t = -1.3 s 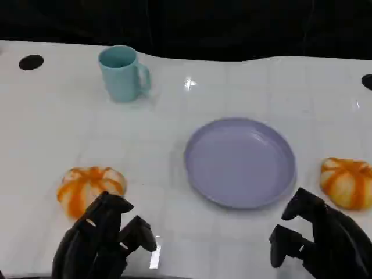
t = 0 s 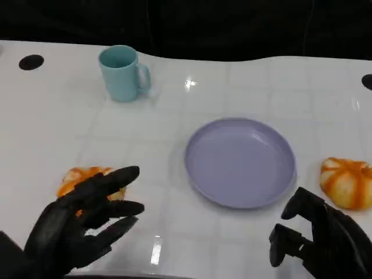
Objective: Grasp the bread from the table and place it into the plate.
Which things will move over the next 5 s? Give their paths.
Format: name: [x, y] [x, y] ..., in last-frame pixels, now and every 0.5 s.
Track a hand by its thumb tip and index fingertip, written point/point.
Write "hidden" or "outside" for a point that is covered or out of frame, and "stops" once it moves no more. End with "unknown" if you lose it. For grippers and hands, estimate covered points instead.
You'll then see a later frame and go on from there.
orange-striped bread roll: [91, 193] [91, 193] [91, 193] [91, 193] [91, 192] [94, 183] [99, 164] [118, 140] [153, 123] [187, 126] [221, 133]
left robot hand: [142, 208]/[137, 171] [122, 212]/[123, 158] [101, 217]/[109, 146] [92, 210]/[107, 158] [88, 204]/[106, 168] [91, 196]/[108, 163] [98, 181]/[112, 149] [115, 159]/[128, 126] [148, 143]/[162, 111] [182, 145]/[197, 114] [214, 150]/[232, 122]

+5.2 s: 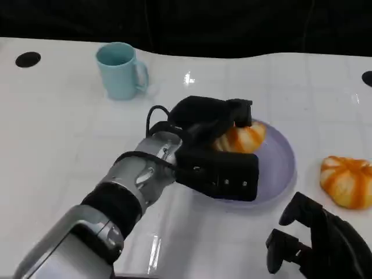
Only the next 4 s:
orange-striped bread roll: [235, 135] [237, 144] [248, 180] [246, 178] stops
left robot hand: [227, 152]/[246, 125] [224, 157]/[249, 132] [225, 156]/[253, 112] [220, 149]/[246, 101] [215, 149]/[221, 101] [193, 153]/[182, 118] [164, 210]/[138, 178] [159, 226]/[131, 193] [153, 242]/[125, 208]

